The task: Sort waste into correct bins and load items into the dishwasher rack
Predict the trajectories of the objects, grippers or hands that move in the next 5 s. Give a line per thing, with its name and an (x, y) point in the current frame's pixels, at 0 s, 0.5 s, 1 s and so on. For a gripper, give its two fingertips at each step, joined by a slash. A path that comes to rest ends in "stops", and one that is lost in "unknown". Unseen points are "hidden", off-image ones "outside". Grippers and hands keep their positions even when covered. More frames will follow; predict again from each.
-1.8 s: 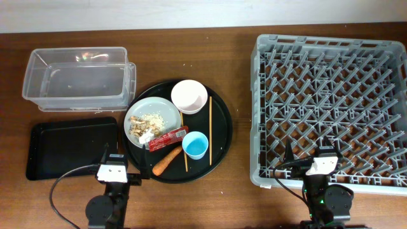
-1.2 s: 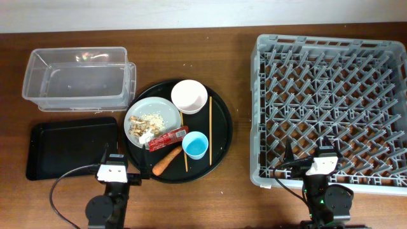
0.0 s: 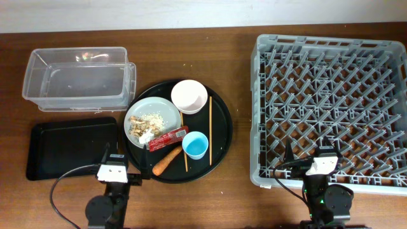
crumpled white napkin: (146, 137) (146, 137) (146, 137) hidden hidden hidden hidden (106, 96) stops
red snack wrapper: (168, 139) (168, 139) (168, 139) (170, 138) (172, 138) (172, 138) (172, 138) (177, 133) (180, 128) stops
robot's left gripper: (109, 144)/(144, 146) (108, 130)/(143, 132) (121, 120)/(152, 122) (135, 132)/(152, 132) (148, 138)/(151, 138) (97, 69)/(102, 69) (128, 108)/(151, 108) (159, 142)/(177, 147) (168, 141)/(168, 141) (162, 128)/(176, 130) (165, 126)/(178, 119)

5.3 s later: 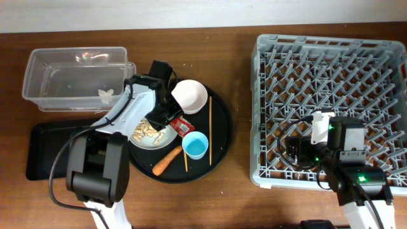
red snack wrapper: (180, 125) (174, 128) (141, 106) (102, 81) hidden (111, 81) stops
blue cup: (195, 145) (195, 145) (195, 145) (195, 145) (195, 145) (195, 145) (202, 139) (237, 108) (250, 108) stops
robot's left gripper: (166, 126)/(179, 117) (172, 123)/(173, 123) (121, 72)/(121, 72) (80, 71)/(96, 61) (145, 108)/(166, 105) (173, 136)/(193, 139) (186, 135)/(186, 135) (229, 96)/(229, 96) (242, 107)/(242, 107) stops
robot's right gripper: (287, 141)/(320, 138) (287, 141)/(320, 138) (287, 141)/(320, 138) (287, 141)/(320, 138) (287, 141)/(320, 139) (287, 142)/(320, 139) (291, 138)/(325, 138) (248, 124)/(265, 102) (246, 129)/(258, 100) (247, 123)/(254, 99) (248, 121)/(253, 104)

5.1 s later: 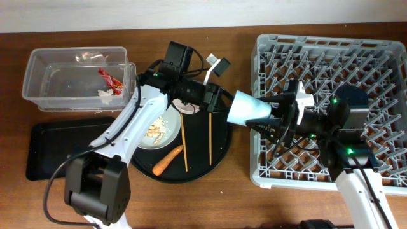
blue cup: (249, 109) (286, 108) (346, 137) (363, 151) (361, 151) (361, 151) (361, 151) (361, 151) (361, 151) (361, 151) hidden
pale pink bowl: (189, 97) (189, 97) (189, 97) (189, 97) (189, 97) (189, 97) (192, 98) (221, 87) (297, 47) hidden (380, 78)
robot's left gripper: (241, 106)/(243, 107) (146, 114)/(162, 108) (130, 116)/(147, 110) (130, 118)/(147, 112) (108, 122)/(128, 116) (74, 125)/(103, 113) stops
robot's right gripper: (248, 121)/(253, 105) (282, 114)/(293, 112) (373, 140)/(389, 151) (352, 121)/(376, 143) (241, 104)/(266, 95) (204, 90)/(221, 86) (203, 98)/(210, 97) (225, 82)/(225, 82) (389, 51)/(390, 51) outside (378, 79)/(378, 79)

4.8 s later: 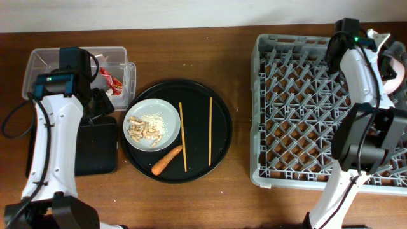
pale pink bowl: (391, 74) (364, 84) (362, 86) stops
wooden chopstick: (211, 131) (211, 131) (211, 131) (211, 131) (211, 131) (237, 120) (271, 109) (266, 125) stops
wooden chopstick: (183, 137) (183, 137) (183, 137) (183, 137) (183, 137) (182, 137) (182, 137) (182, 137) (182, 137) (184, 137) (203, 129)
orange carrot: (166, 160) (166, 160) (166, 160) (166, 160) (165, 160) (164, 160) (164, 160) (164, 160) (164, 160) (166, 160) (177, 162)
robot's right gripper: (394, 75)/(394, 75) (358, 89)/(370, 91) (254, 84)/(282, 82) (203, 128)/(221, 124) (211, 133)/(214, 132) (223, 109)/(223, 109) (271, 115)/(271, 115) (224, 98)/(237, 96) (181, 136)/(194, 132) (179, 141)/(192, 138) (193, 138)/(193, 138)

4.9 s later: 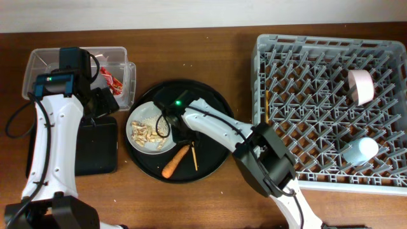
wooden chopstick: (191, 136) (251, 103) (263, 108) (264, 105) stops
grey plate: (155, 128) (157, 128) (158, 128) (158, 128) (158, 128) (157, 128) (147, 125) (121, 128) (97, 133) (106, 125) (81, 120)
rice and peanut shell scraps: (149, 133) (152, 134) (153, 134) (153, 134) (153, 134) (151, 134) (140, 133) (116, 136) (93, 142) stops
robot's left gripper: (76, 125)/(109, 110) (76, 125)/(109, 110) (79, 124)/(112, 109) (143, 106)/(174, 102) (174, 122)/(198, 124) (183, 131)/(188, 131) (179, 127)/(179, 127) (138, 117)/(138, 117) (125, 125)/(125, 125) (113, 115)/(113, 115) (77, 110)/(77, 110)
robot's right gripper: (192, 138)/(192, 138) (238, 99)/(239, 99) (264, 110)/(273, 110) (315, 105)/(331, 109) (306, 141)/(321, 144) stops

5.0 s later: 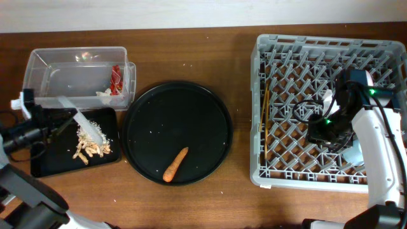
grey plate: (81, 120) (79, 116) (161, 82) (254, 46) (295, 72) (290, 86) (290, 90) stops
orange carrot: (176, 164) (176, 164) (176, 164) (176, 164) (176, 164) (176, 164) (176, 164) (176, 164) (174, 164) (162, 150) (97, 137)
robot's left gripper: (77, 110)/(77, 110) (75, 108)/(75, 108) (146, 100)/(146, 100) (259, 63)/(259, 63) (303, 87)/(303, 87) (267, 84)/(285, 90) (193, 104)/(216, 102) (150, 161)/(179, 163) (166, 165)/(184, 169) (167, 163)/(172, 164) (92, 138)/(97, 135)
robot's right gripper: (307, 141)/(322, 144) (307, 141)/(323, 144) (309, 140)/(324, 144) (335, 148)/(351, 156) stops

